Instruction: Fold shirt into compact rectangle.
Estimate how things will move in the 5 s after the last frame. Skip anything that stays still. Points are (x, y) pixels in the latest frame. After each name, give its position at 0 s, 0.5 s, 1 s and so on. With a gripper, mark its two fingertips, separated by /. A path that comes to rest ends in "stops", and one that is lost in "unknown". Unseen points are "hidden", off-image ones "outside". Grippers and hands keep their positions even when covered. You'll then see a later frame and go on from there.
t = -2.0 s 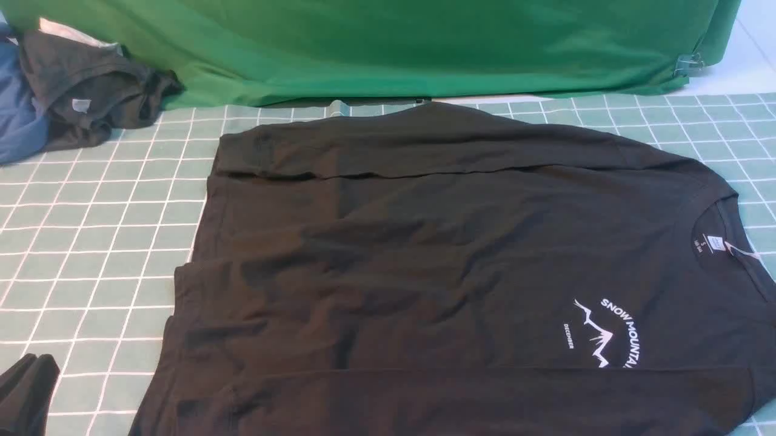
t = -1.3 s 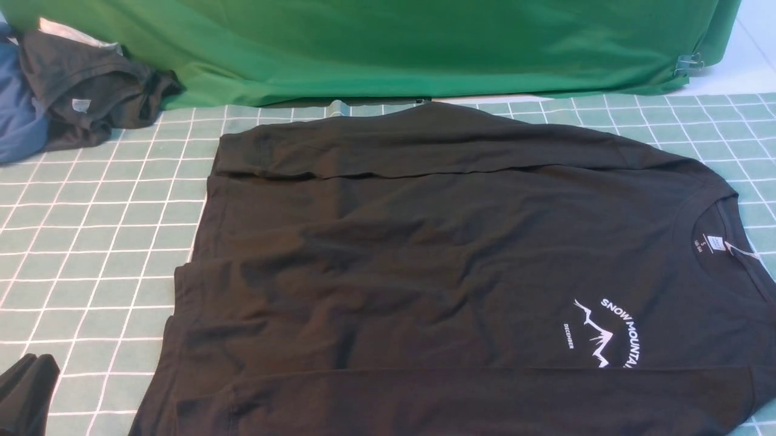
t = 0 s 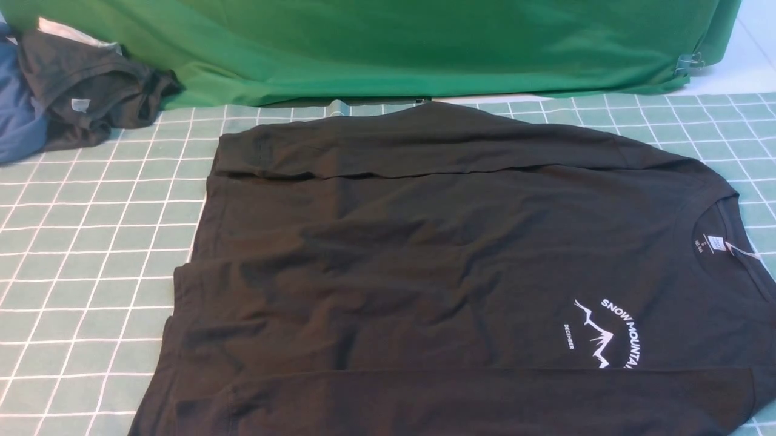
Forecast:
robot's left gripper: outside (56, 371)/(58, 371) (146, 427)/(147, 427) (162, 417)/(192, 421) (169, 411)/(204, 419) (164, 383)/(214, 393) (183, 413)/(216, 422) (195, 393)/(196, 393) (185, 217)/(186, 217) (189, 213)/(191, 213) (210, 192)/(211, 192)
robot's right gripper: outside outside outside outside (775, 286)/outside (775, 283)/outside (775, 277)/outside (775, 272)/outside stops

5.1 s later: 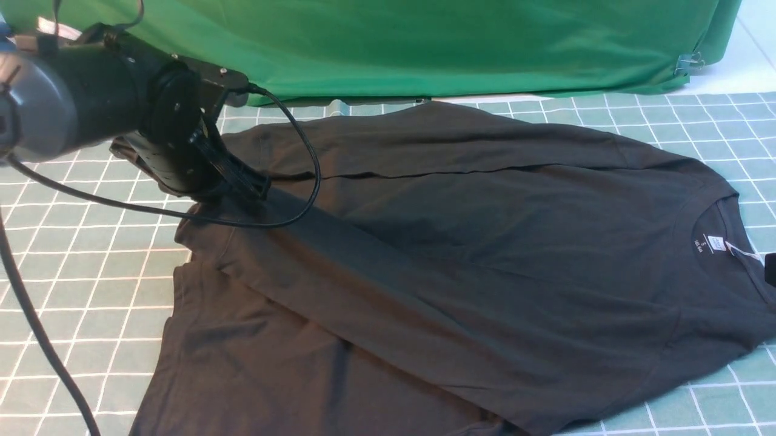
robot's left gripper: (211, 194)/(213, 194) (187, 155)/(227, 164) (215, 124)/(248, 121) (221, 168)/(250, 162) (240, 160)/(241, 160) (226, 119)/(227, 118) (208, 212)/(210, 211) (211, 311)/(218, 310) (154, 387)/(207, 384) outside outside
robot's right gripper: (773, 268)/outside (773, 268)/outside (773, 269)/outside (772, 271)/outside (771, 271)/outside (774, 272)/outside outside (773, 295)/outside (772, 292)/outside (774, 271)/outside (768, 314)/outside

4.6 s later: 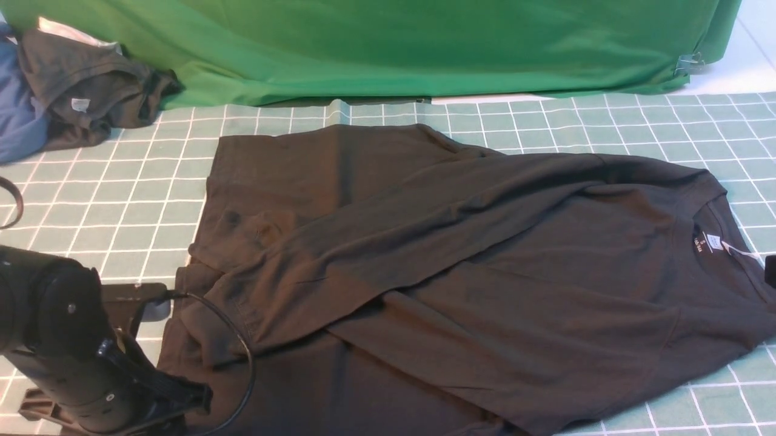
dark long-sleeved shirt: (444, 288) (439, 291) (435, 293) (433, 294) (432, 298) (436, 301) (441, 275) (456, 249) (458, 246) (458, 246) (457, 237)
robot's left gripper: outside outside (94, 432)/(95, 432) (94, 426)/(96, 426) (108, 410)/(109, 410) (114, 409)/(116, 409) (145, 242)/(146, 242) (174, 128)/(175, 128) (219, 188)/(221, 188) (221, 212)/(263, 213) (253, 232)/(268, 231)
robot's right gripper: (774, 270)/outside (770, 335)/outside (703, 373)/(744, 356) (620, 428)/(651, 377) (619, 407)/(625, 398) (682, 419)/(684, 415) (661, 303)/(664, 300) (629, 202)/(632, 200) (602, 195)/(605, 193) stops

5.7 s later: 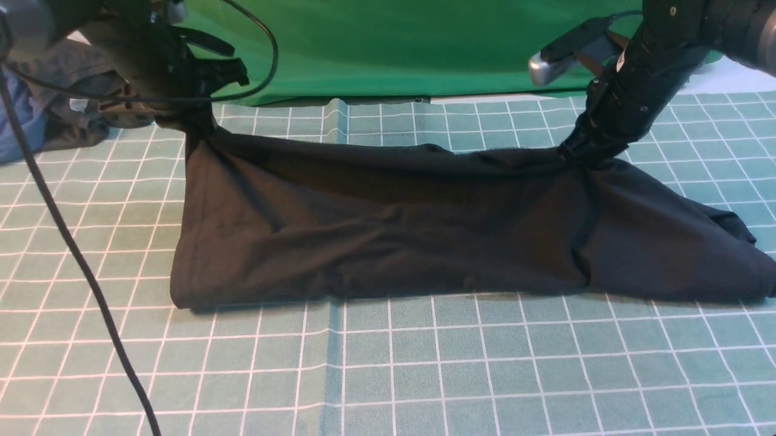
robot's left gripper: (207, 131)/(208, 130) (214, 132)/(216, 132) (190, 122)/(218, 116) (383, 196)/(384, 196) (388, 179)/(388, 179) (338, 130)/(339, 130) (279, 182)/(280, 182) (279, 283)/(280, 283) stops
robot's right gripper: (587, 159)/(590, 157) (568, 152)/(575, 148) (590, 140)/(608, 129) (625, 91)/(626, 90) (623, 93)/(625, 92) (626, 115)/(628, 113) (763, 168)/(769, 167) outside (741, 258)/(774, 264) outside outside

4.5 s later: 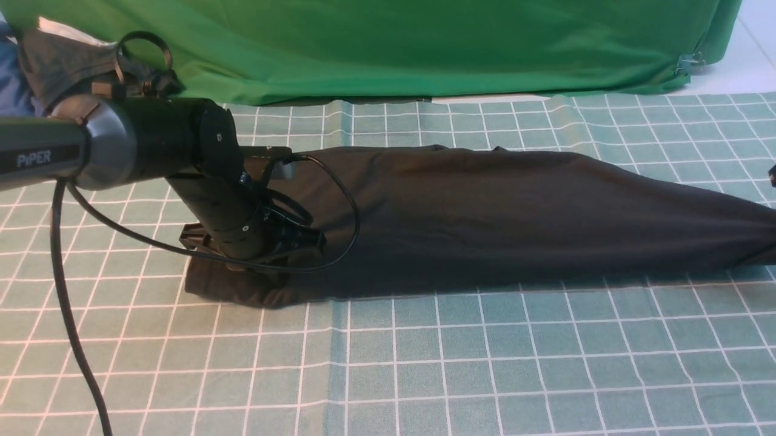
dark long-sleeved shirt: (464, 224) (466, 225) (466, 225) (468, 224) (470, 223) (470, 223) (469, 225) (446, 233) (439, 235) stops
robot's left gripper: (279, 283)/(280, 283) (280, 280)/(280, 280) (279, 249)/(280, 249) (278, 251)/(279, 251) (276, 252)/(277, 252) (259, 233)/(260, 233) (316, 272)/(317, 272) (247, 291)/(248, 291) (206, 257)/(207, 257) (195, 302)/(196, 302) (140, 210)/(142, 210)
robot's right gripper: outside outside (726, 214)/(770, 216) (729, 232)/(737, 232) (750, 212)/outside (736, 122)/(739, 122) (544, 240)/(545, 240) (631, 266)/(633, 266) (706, 236)/(707, 236) (707, 208)/(718, 207) (726, 219)/outside

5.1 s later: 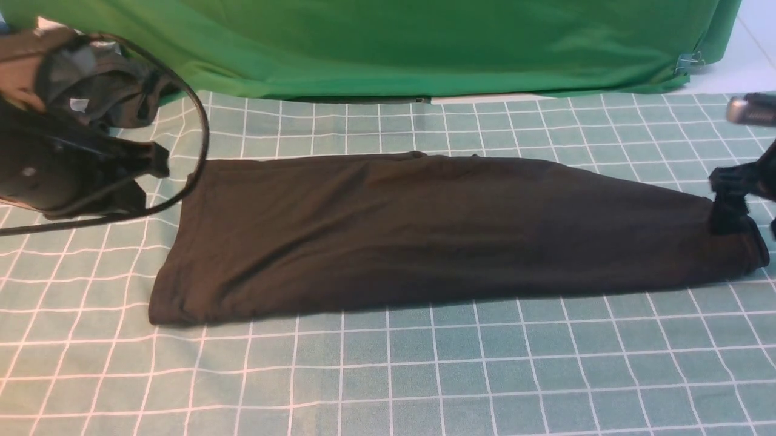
dark long-sleeved shirt: (436, 235) (438, 235) (461, 230) (468, 226) (410, 233) (399, 235) stops
robot's left gripper: (132, 204)/(134, 203) (107, 207)/(109, 207) (108, 220)/(109, 220) (125, 209)/(126, 208) (131, 208)/(132, 207) (132, 208)/(133, 207) (132, 202)/(133, 202) (275, 217)/(276, 216) (317, 268)/(318, 268) (291, 280)/(292, 280) (298, 250)/(299, 250)
robot's right gripper: (714, 229)/(768, 233) (721, 245)/(725, 246) outside (632, 89)/(636, 89) (389, 143)/(392, 142) (297, 211)/(305, 211) (324, 190)/(350, 177) (539, 170)/(541, 169) (495, 254)/(497, 253) (525, 274)/(526, 273) (529, 268)/(531, 267)

